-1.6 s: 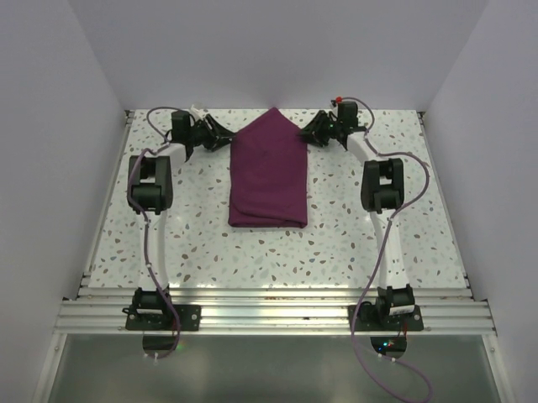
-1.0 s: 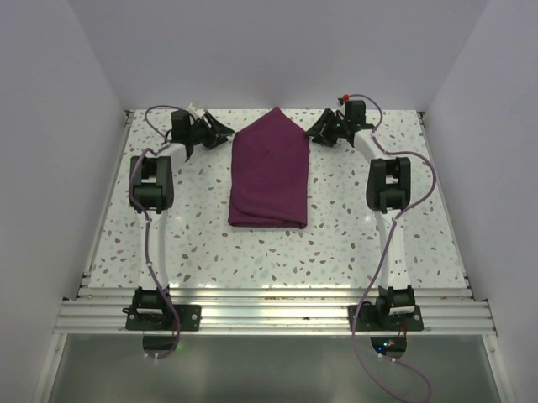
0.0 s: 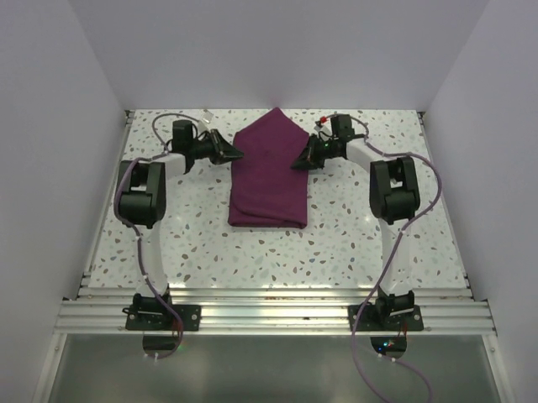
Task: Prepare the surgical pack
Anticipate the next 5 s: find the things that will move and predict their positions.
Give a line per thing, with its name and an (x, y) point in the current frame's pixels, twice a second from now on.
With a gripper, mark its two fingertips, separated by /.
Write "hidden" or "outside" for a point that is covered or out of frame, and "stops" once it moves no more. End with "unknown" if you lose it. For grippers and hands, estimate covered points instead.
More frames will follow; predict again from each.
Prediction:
robot's left gripper: (242, 155)/(243, 154) (242, 176)/(243, 175) (252, 167)/(254, 164) (247, 178)/(248, 176) (241, 176)/(243, 174) (238, 176)/(241, 172) (227, 142)/(234, 135) (227, 137)/(235, 130) (238, 138)/(243, 133) (243, 136)/(243, 136) (238, 133)/(238, 133)
robot's right gripper: (292, 167)/(293, 167) (294, 173)/(294, 173) (278, 166)/(278, 166) (276, 177)/(276, 177) (289, 171)/(289, 171) (300, 180)/(300, 180) (300, 143)/(307, 148) (299, 135)/(309, 142) (297, 133)/(305, 138) (295, 136)/(295, 136) (295, 139)/(295, 139)

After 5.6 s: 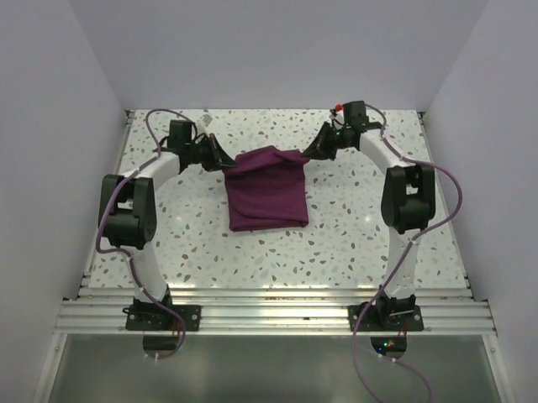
maroon cloth wrap: (266, 190) (267, 199) (269, 206) (270, 209) (270, 208) (270, 208) (270, 208) (270, 208) (270, 209) (268, 214) (269, 218)
robot's left gripper: (236, 164)/(236, 164) (235, 183)/(235, 183) (236, 198)/(236, 198) (233, 213)/(235, 212) (224, 208)/(236, 205) (222, 188)/(235, 185) (221, 186)/(233, 183) (222, 189)/(233, 186) (215, 187)/(226, 183) (214, 187)/(225, 183) (219, 194)/(228, 191)
robot's right gripper: (302, 157)/(302, 157) (306, 179)/(306, 179) (308, 195)/(308, 195) (309, 202)/(311, 203) (309, 176)/(322, 181) (277, 157)/(290, 161) (266, 170)/(276, 173) (261, 177)/(264, 178) (268, 180)/(269, 180) (271, 248)/(275, 247) (290, 227)/(300, 226)

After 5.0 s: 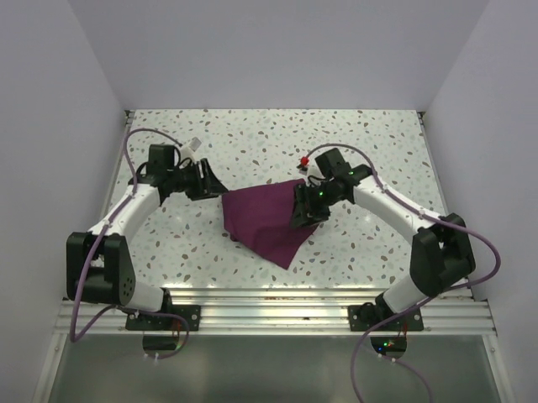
maroon cloth wrap: (269, 218) (269, 219) (269, 219) (267, 219) (262, 211) (257, 200) (257, 200) (258, 200) (258, 200) (257, 201) (250, 204)
robot's left gripper: (219, 194)/(228, 191) (239, 213)/(241, 212) (229, 220)/(231, 220) (212, 206)/(223, 204) (203, 196)/(218, 193) (237, 195)/(256, 199) (252, 214)/(270, 224) (248, 214)/(263, 224) (255, 219)/(257, 220) (263, 218)/(264, 218) (265, 215)/(267, 216)
robot's right gripper: (291, 226)/(300, 226) (291, 196)/(292, 197) (304, 223)/(305, 224) (302, 250)/(302, 250) (289, 220)/(289, 220) (303, 188)/(322, 194) (313, 210)/(337, 217) (312, 212)/(336, 221) (306, 212)/(323, 219) (286, 208)/(287, 209) (260, 205)/(261, 205)

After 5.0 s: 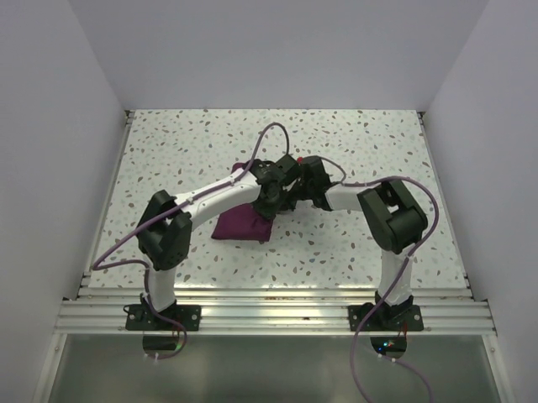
robot's left gripper: (264, 215)/(266, 216) (258, 212)/(260, 213) (265, 204)/(266, 205) (265, 204)/(267, 205) (266, 204)/(268, 205) stops
robot's right gripper: (260, 205)/(260, 205) (253, 202)/(255, 204) (286, 198)/(288, 200) (279, 200)/(280, 201) (289, 188)/(290, 189) (260, 207)/(261, 207) (286, 194)/(287, 194) (277, 186)/(278, 187) (281, 183)/(281, 183) (272, 190)/(273, 191) (281, 192)/(282, 193)

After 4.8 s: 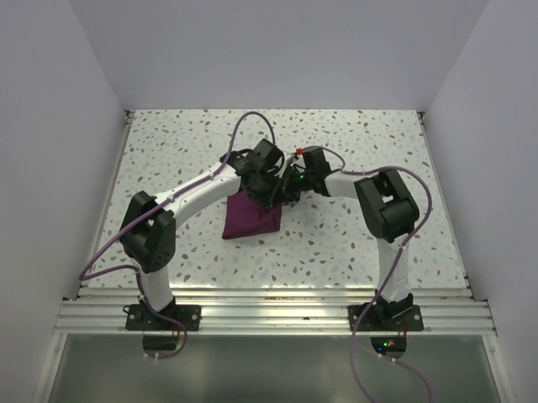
maroon cloth wrap: (255, 201) (254, 201) (254, 202) (255, 202) (256, 202) (256, 202) (256, 202) (255, 202) (255, 198) (254, 180) (254, 172)
robot's left gripper: (269, 206)/(270, 207) (270, 206)/(271, 207) (269, 212)/(273, 214) (273, 211)/(281, 214) (282, 235)/(283, 235) (272, 253)/(273, 254) (265, 250)/(265, 250) (275, 212)/(280, 215) (267, 236)/(268, 236) (261, 210)/(262, 210) (249, 193)/(255, 194)
robot's right gripper: (267, 198)/(267, 199) (276, 203)/(276, 204) (279, 206)/(280, 207) (294, 188)/(295, 189) (291, 183)/(292, 184) (269, 169)/(270, 170) (269, 195)/(270, 196) (275, 167)/(276, 168) (276, 191)/(277, 192) (272, 172)/(273, 173) (274, 161)/(276, 163)

